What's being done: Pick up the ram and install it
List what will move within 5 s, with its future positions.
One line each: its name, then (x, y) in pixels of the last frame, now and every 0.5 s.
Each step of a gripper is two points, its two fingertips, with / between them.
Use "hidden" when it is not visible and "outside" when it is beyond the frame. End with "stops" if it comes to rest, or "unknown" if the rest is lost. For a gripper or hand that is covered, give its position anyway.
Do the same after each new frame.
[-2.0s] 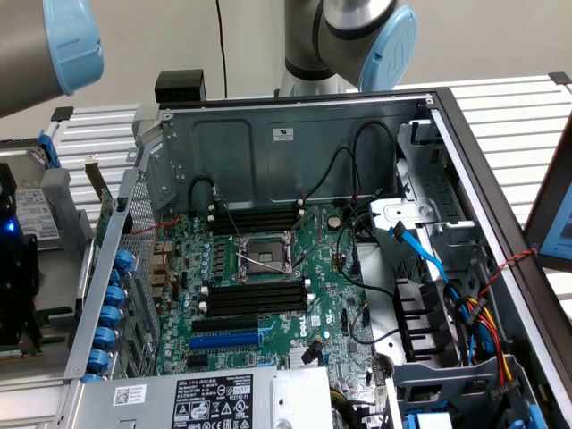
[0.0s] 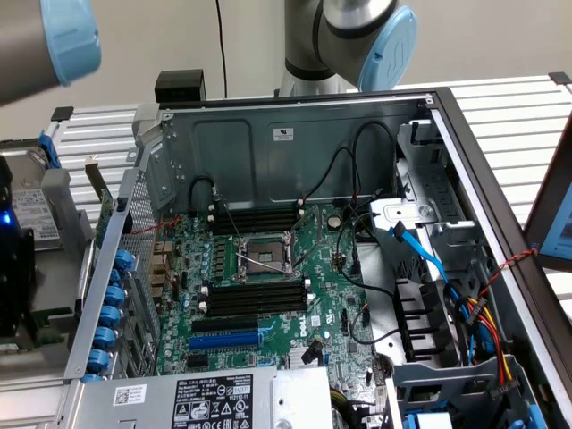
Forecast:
green RAM stick: (9, 338) (5, 329) (1, 321) (0, 306) (0, 286) (0, 268) (0, 250) (0, 237) hidden hidden hidden
black robot gripper: (30, 343)/(31, 336) (23, 328)/(25, 322) (17, 313)/(18, 308) (13, 305)/(14, 299) outside outside outside outside outside outside outside

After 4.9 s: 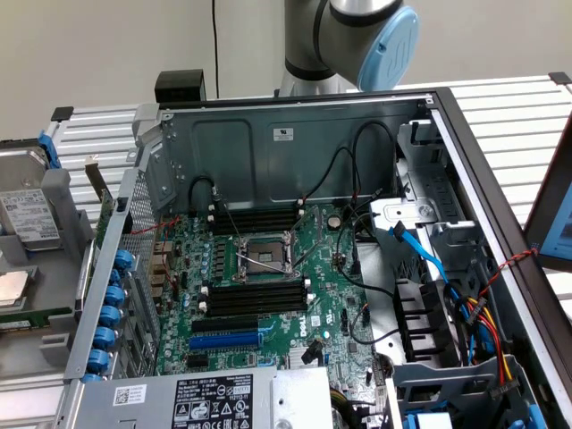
green RAM stick: hidden hidden (0, 212) (0, 211) (0, 212) (5, 212) (17, 213) (40, 212) (64, 210) (88, 208) (113, 206)
black robot gripper: outside outside outside outside (9, 207)/(13, 201) (21, 207)/(24, 201) (41, 207)/(45, 201) (65, 207)/(68, 201) (89, 206)/(91, 200) (114, 204)/(116, 198) (138, 202)/(140, 195)

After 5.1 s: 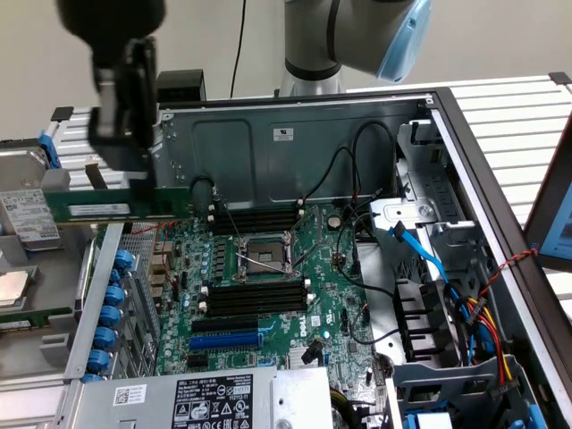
green RAM stick: (118, 206) (142, 203) (166, 201) (190, 198) (213, 194) (227, 185) (235, 173) (243, 162) stops
black robot gripper: (143, 201)/(145, 195) (167, 199)/(169, 193) (191, 197)/(193, 191) (216, 194)/(216, 188) (238, 189)/(239, 183) (252, 181)/(253, 175) (260, 170)/(260, 164) (267, 158)/(267, 153) stops

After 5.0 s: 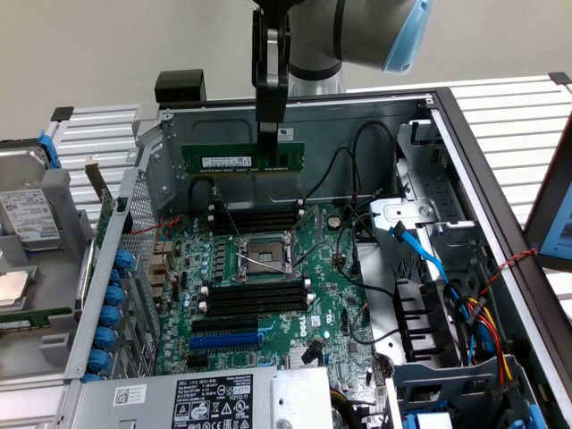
green RAM stick: (243, 157) (243, 161) (245, 170) (245, 178) (246, 187) (247, 198) (248, 207) (248, 216) (249, 223) (249, 230) (250, 236)
black robot gripper: (267, 155)/(267, 149) (268, 159)/(268, 153) (268, 167)/(268, 162) (269, 176)/(269, 170) (269, 185)/(269, 179) (269, 195)/(269, 190) (269, 204)/(269, 199) (270, 213)/(270, 208) (270, 220)/(270, 215) (271, 227)/(271, 222) (271, 234)/(271, 228)

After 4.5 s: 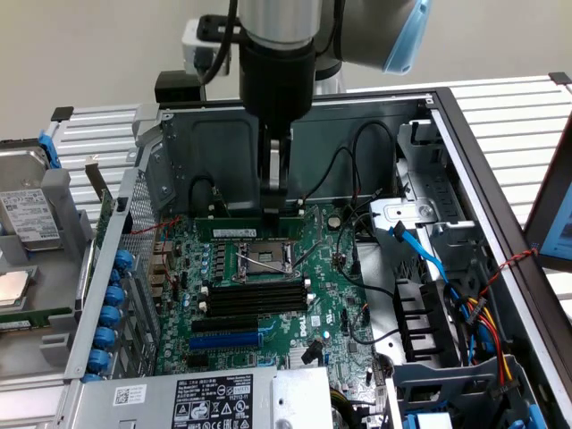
green RAM stick: (249, 230) (250, 236) (250, 243) (250, 250) (251, 256) (251, 263) (250, 270) (251, 277) (253, 280) stops
black robot gripper: (271, 227)/(271, 222) (271, 234)/(271, 228) (271, 240)/(271, 235) (271, 247)/(271, 242) (271, 254)/(271, 249) (271, 261)/(271, 256) (270, 267)/(270, 263) (270, 274)/(270, 270) (272, 277)/(272, 273) stops

